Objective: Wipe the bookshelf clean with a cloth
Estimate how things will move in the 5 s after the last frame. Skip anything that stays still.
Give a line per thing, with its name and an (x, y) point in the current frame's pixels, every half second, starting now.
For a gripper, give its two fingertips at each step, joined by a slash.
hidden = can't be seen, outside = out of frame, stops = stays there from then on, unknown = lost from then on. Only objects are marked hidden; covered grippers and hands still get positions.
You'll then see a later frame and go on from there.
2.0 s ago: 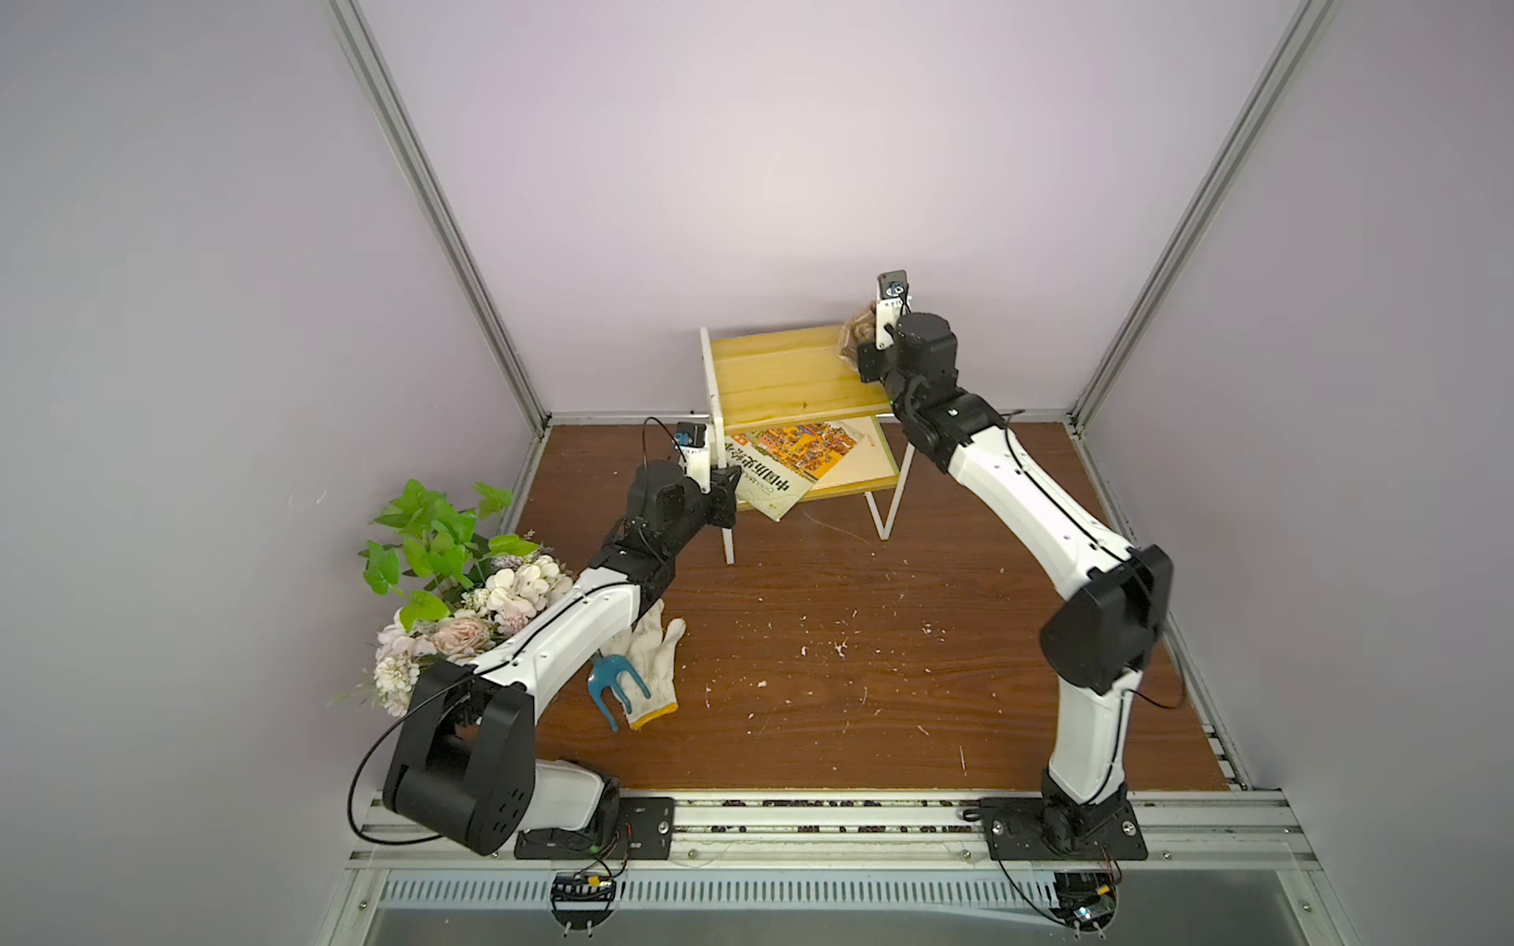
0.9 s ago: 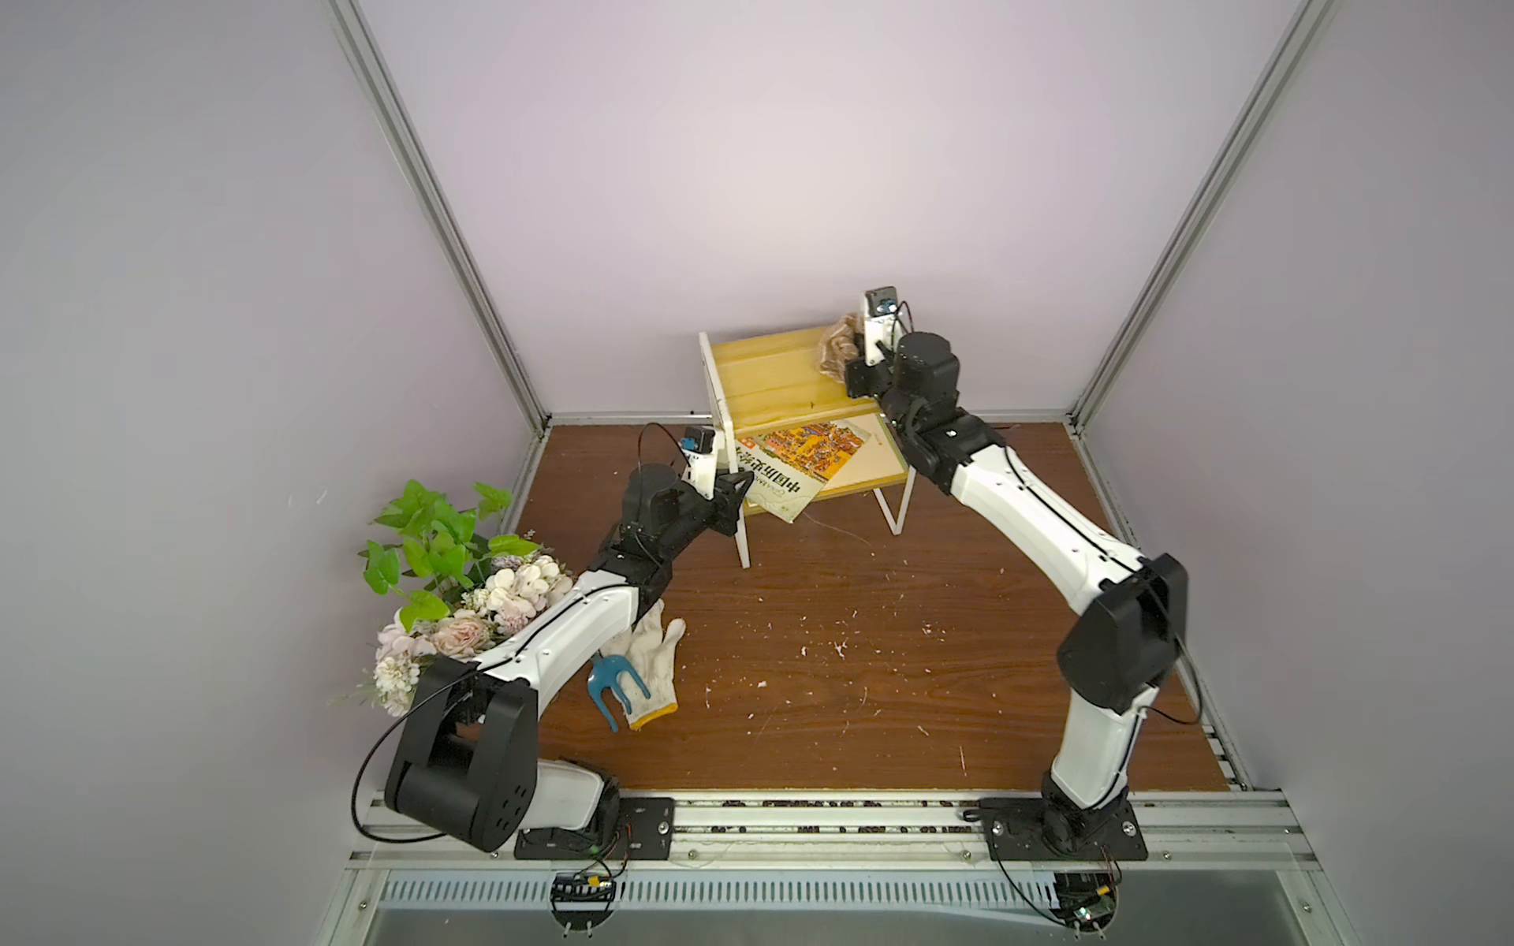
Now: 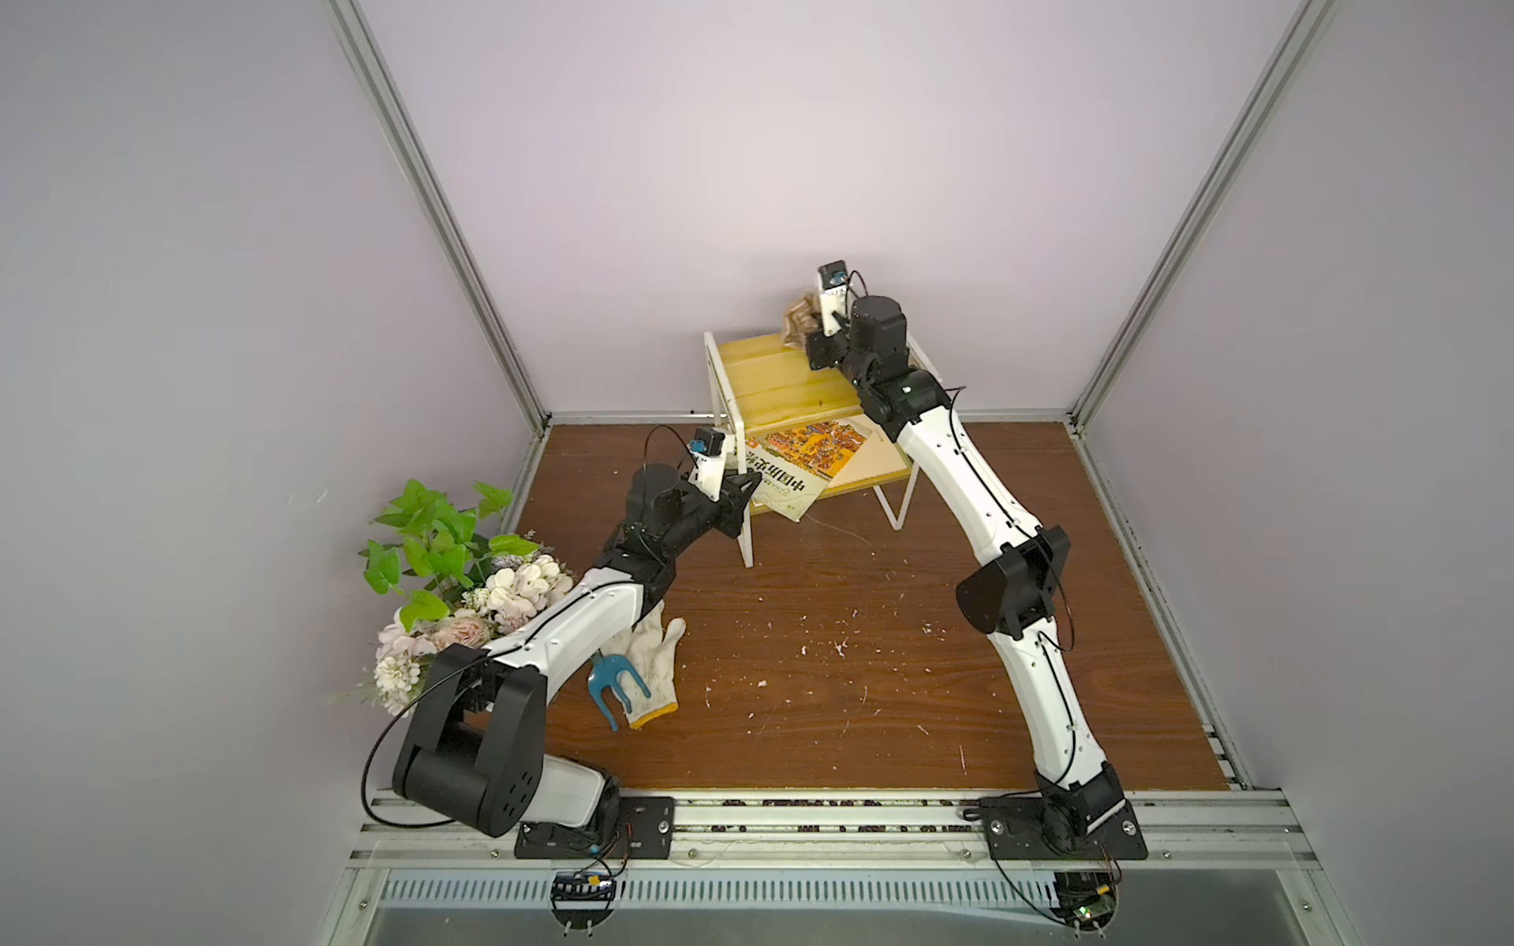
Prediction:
brown striped cloth: (807, 322) (827, 401) (855, 434) (849, 513) (844, 563) (796, 517) (722, 447) (712, 442) (706, 425) (704, 401) (703, 376)
robot's left gripper: (752, 472)/(757, 474) (749, 473)/(753, 475) (742, 474)/(753, 479) (725, 508)/(759, 532) (843, 542)/(853, 581) (787, 500)/(788, 501) (732, 430)/(734, 430) (709, 432)/(711, 431) (717, 480)/(718, 479) (709, 383)/(711, 383) (722, 370)/(724, 370)
robot's right gripper: (817, 311)/(818, 311) (850, 375)/(851, 374) (864, 404)/(864, 404) (854, 504)/(855, 504) (840, 551)/(840, 550) (856, 505)/(888, 478) (912, 411)/(956, 402) (914, 431)/(918, 429) (917, 447)/(924, 444) (906, 450)/(943, 435) (906, 460)/(944, 447)

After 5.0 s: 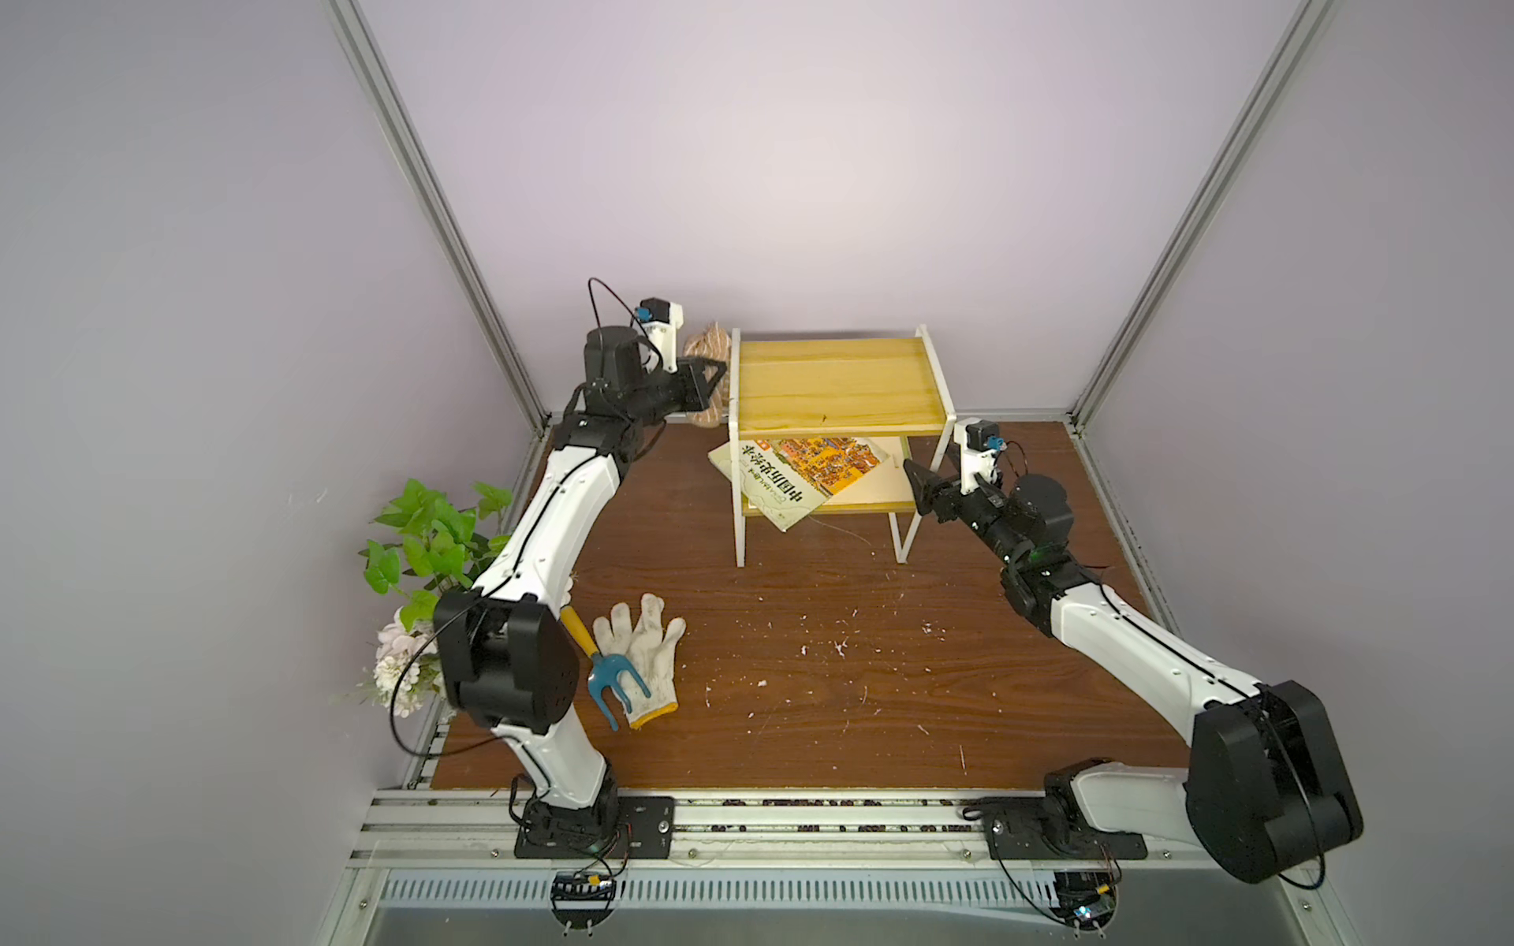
brown striped cloth: (703, 376) (724, 344) (734, 338) (736, 300) (785, 317) (738, 338) (748, 358) (733, 430) (722, 464) (727, 439) (787, 337)
robot's left gripper: (722, 371)/(724, 371) (732, 332)/(734, 332) (740, 385)/(741, 386) (738, 316)/(741, 317) (772, 335)/(776, 336) (744, 359)/(748, 359) (759, 363)/(762, 363) (729, 454)/(733, 455) (731, 510)/(734, 511) (723, 481)/(726, 481) (783, 327)/(787, 327)

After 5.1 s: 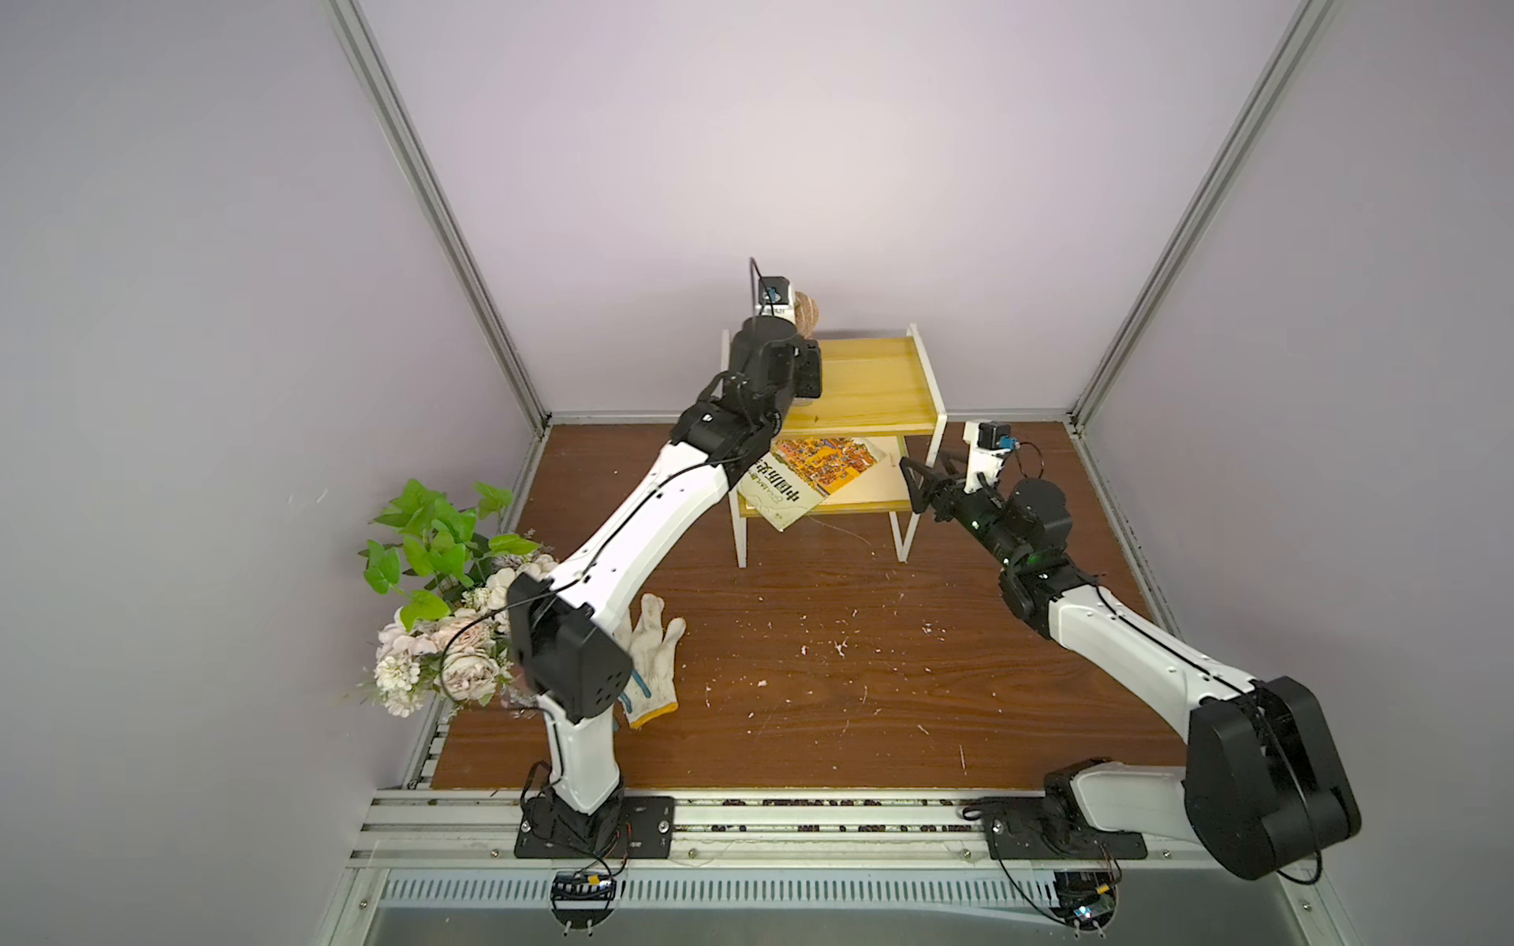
brown striped cloth: (800, 317) (761, 319) (723, 321) (734, 341) (799, 321) (817, 326) (814, 341) (852, 374) (837, 376) (781, 392) (724, 450)
robot's left gripper: (792, 335)/(795, 335) (742, 348)/(745, 348) (732, 343)/(736, 343) (737, 376)/(741, 377) (768, 331)/(772, 331) (781, 343)/(784, 343) (810, 358)/(814, 358) (844, 389)/(847, 390) (829, 396)/(833, 397) (849, 421)/(853, 422) (780, 443)/(783, 443)

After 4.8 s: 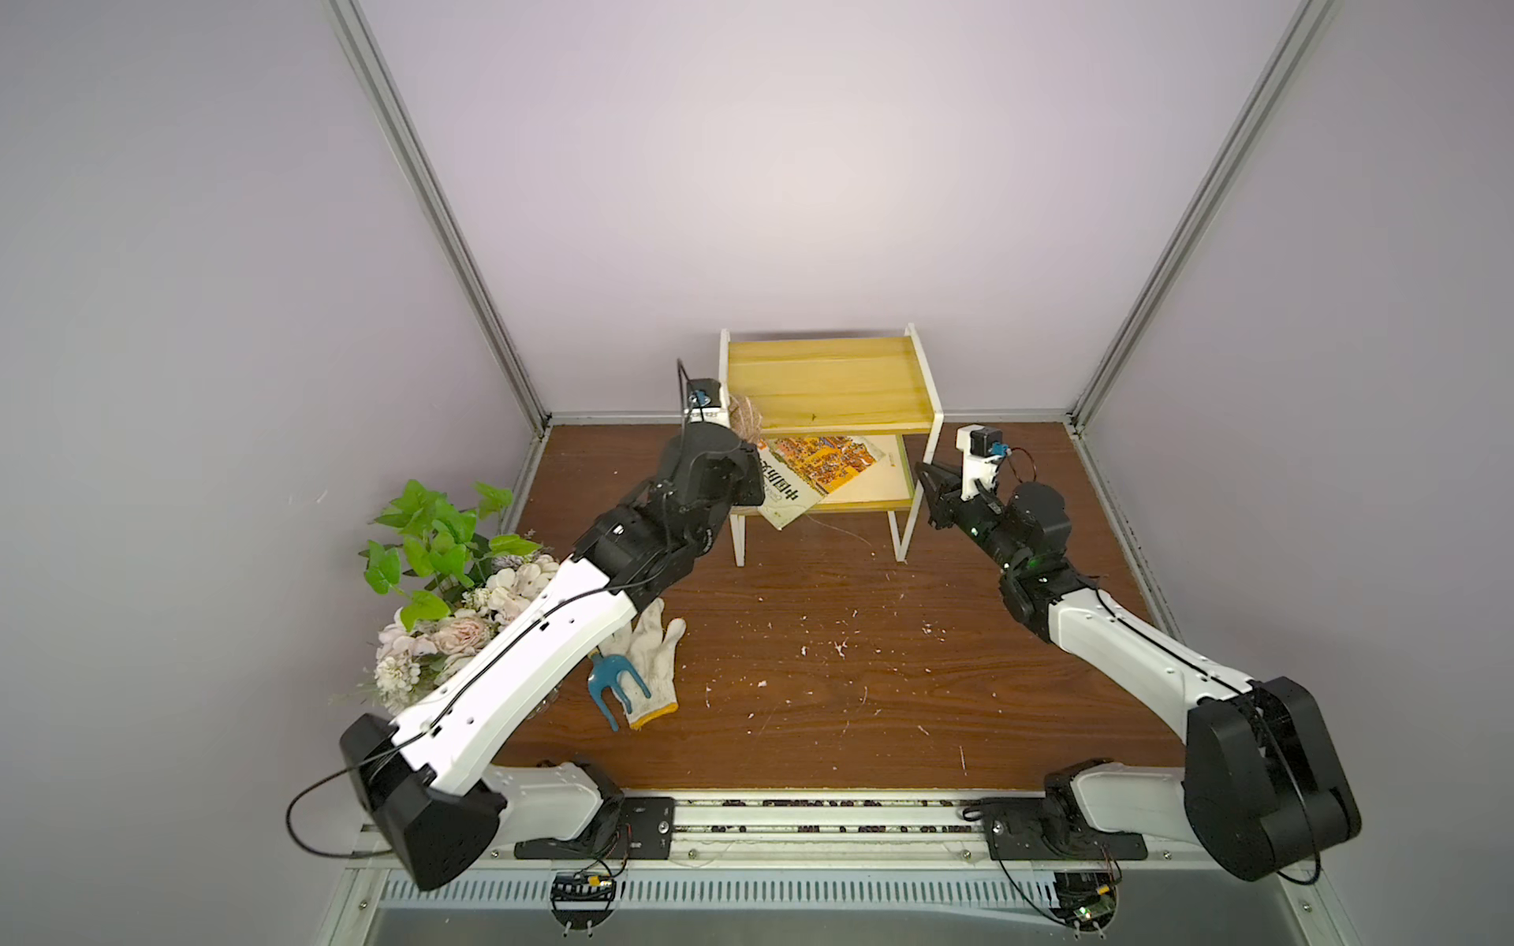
brown striped cloth: (743, 423) (695, 490) (701, 518) (719, 537) (738, 573) (758, 622) (766, 631) (760, 646) stops
robot's left gripper: (745, 441)/(748, 441) (715, 520)/(719, 520) (731, 496)/(734, 496) (737, 498)/(739, 498) (724, 501)/(727, 500) (760, 617)/(762, 616) (755, 623)/(790, 614) (650, 587)/(707, 572) (576, 576)/(633, 554) (596, 544)/(652, 537) (594, 546)/(650, 540)
robot's right gripper: (917, 463)/(923, 461) (917, 463)/(923, 461) (916, 461)/(922, 459) (915, 462)/(921, 460) (907, 463)/(922, 459) (916, 483)/(955, 472) (930, 490)/(980, 479) (1019, 539)/(1081, 563) (1068, 566)/(1125, 605) (1076, 580)/(1131, 620) (1071, 564)/(1130, 598)

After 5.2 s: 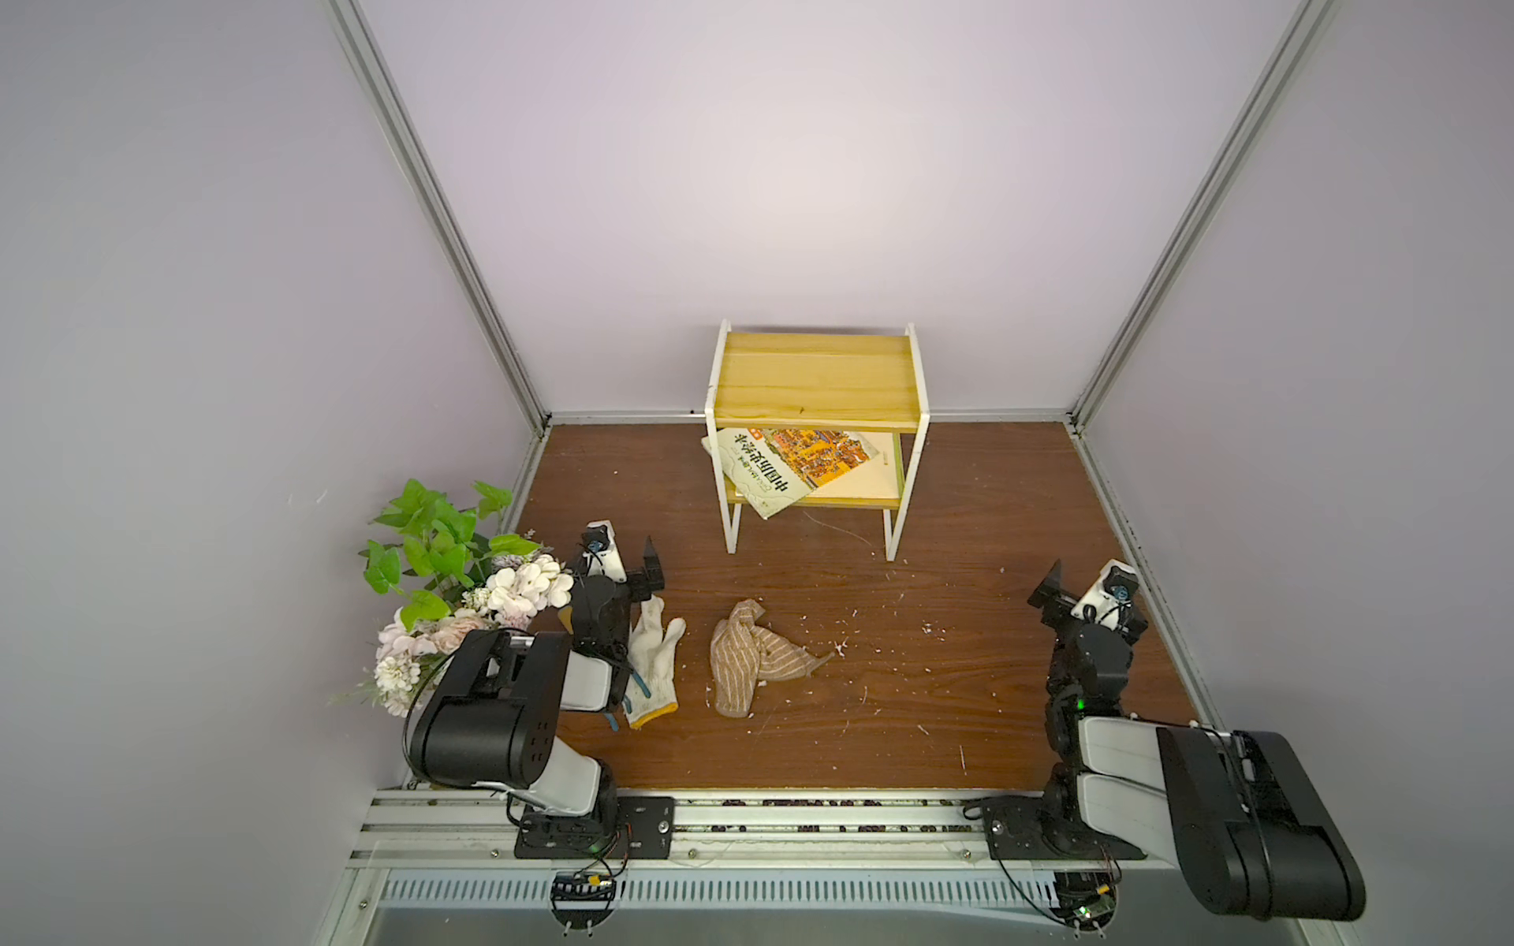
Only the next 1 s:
robot's right gripper: (1061, 560)/(1123, 588) (1008, 558)/(1073, 563) (987, 568)/(1047, 569)

